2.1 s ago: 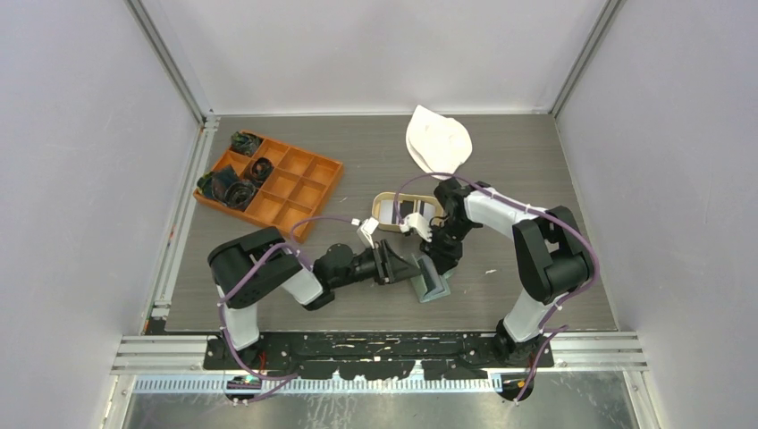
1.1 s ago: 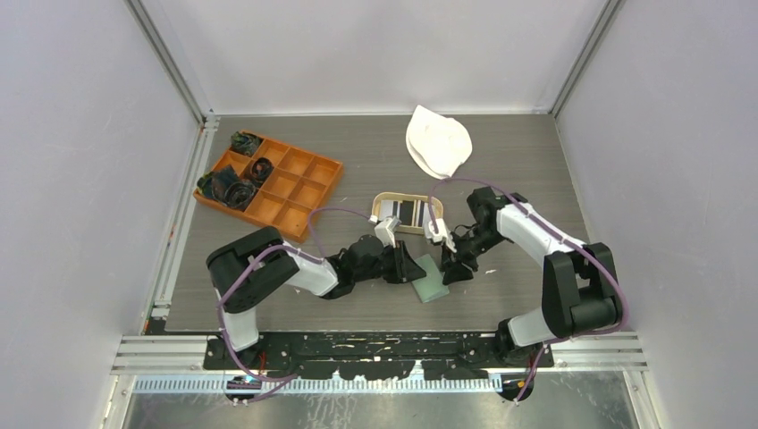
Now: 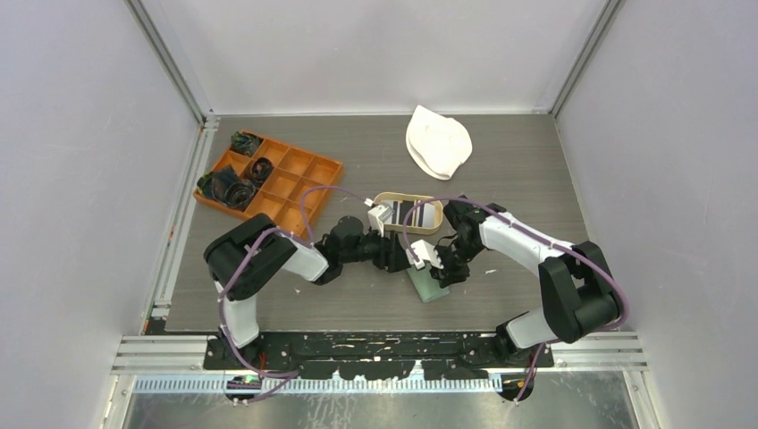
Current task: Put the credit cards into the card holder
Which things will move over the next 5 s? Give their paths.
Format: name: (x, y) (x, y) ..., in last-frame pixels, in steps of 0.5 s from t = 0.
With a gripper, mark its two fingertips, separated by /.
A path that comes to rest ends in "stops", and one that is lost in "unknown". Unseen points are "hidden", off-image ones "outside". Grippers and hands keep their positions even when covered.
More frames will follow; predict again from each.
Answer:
robot's left gripper: (406, 256)/(416, 262) (417, 263)/(418, 264) (408, 284)/(409, 284) (410, 282)/(411, 282) stops
robot's right gripper: (440, 286)/(438, 280) (441, 286)/(439, 279) (430, 266)/(435, 237) (438, 269)/(444, 254) (439, 275)/(442, 264) (439, 268)/(439, 268) (433, 263)/(433, 263) (430, 269)/(430, 269) (429, 277)/(429, 277) stops

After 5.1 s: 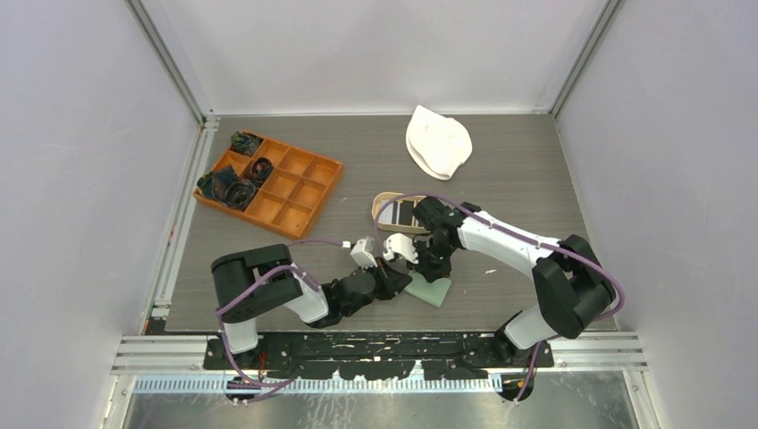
robot's right gripper: (428, 281)/(428, 281) (428, 282)/(428, 282) (429, 288)/(429, 288) (430, 293)/(429, 284) (430, 278)/(432, 262) (431, 270)/(432, 266) (432, 270)/(433, 265) (433, 267)/(433, 267) (429, 272)/(429, 272) (427, 278)/(427, 278) (426, 280)/(426, 280)

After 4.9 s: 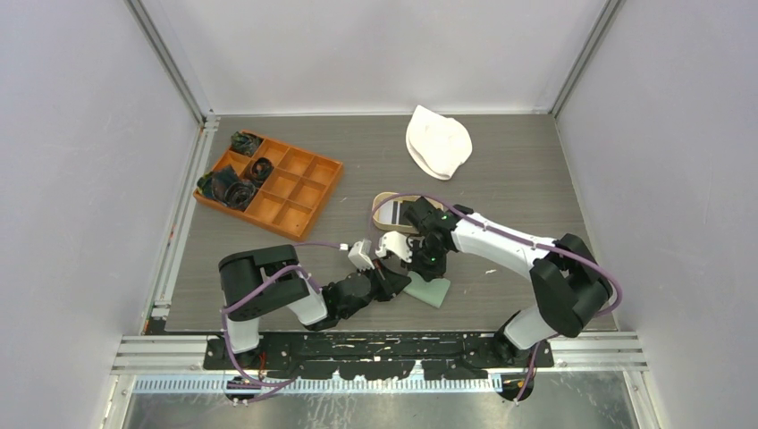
robot's right gripper: (426, 280)/(426, 280) (429, 284)/(429, 283) (431, 287)/(431, 286) (434, 278)/(436, 261) (427, 278)/(429, 262) (429, 267)/(429, 267) (431, 269)/(432, 266) (432, 268)/(432, 268) (428, 276)/(428, 276) stops

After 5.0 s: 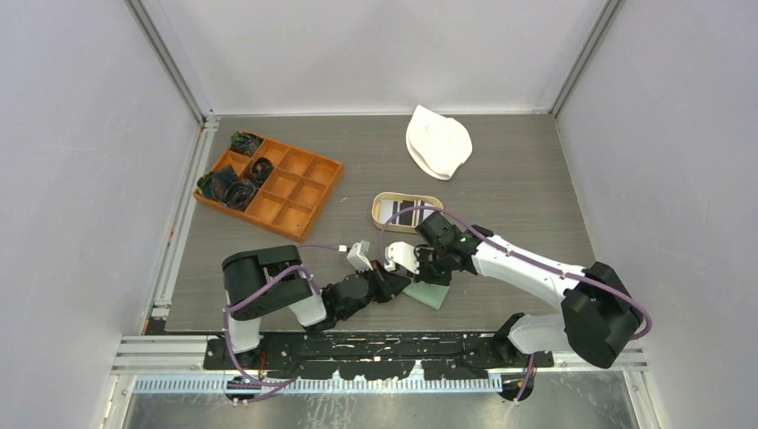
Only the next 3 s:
robot's left gripper: (408, 278)/(409, 278) (408, 278)/(409, 278) (408, 279)/(408, 279) (407, 280)/(407, 279) (403, 280)/(405, 280) (391, 275)/(397, 276) (347, 230)/(375, 245)
robot's right gripper: (427, 281)/(427, 281) (426, 283)/(426, 283) (426, 286)/(426, 286) (426, 288)/(426, 288) (426, 290)/(426, 290) (425, 284)/(424, 267) (443, 202)/(474, 177)

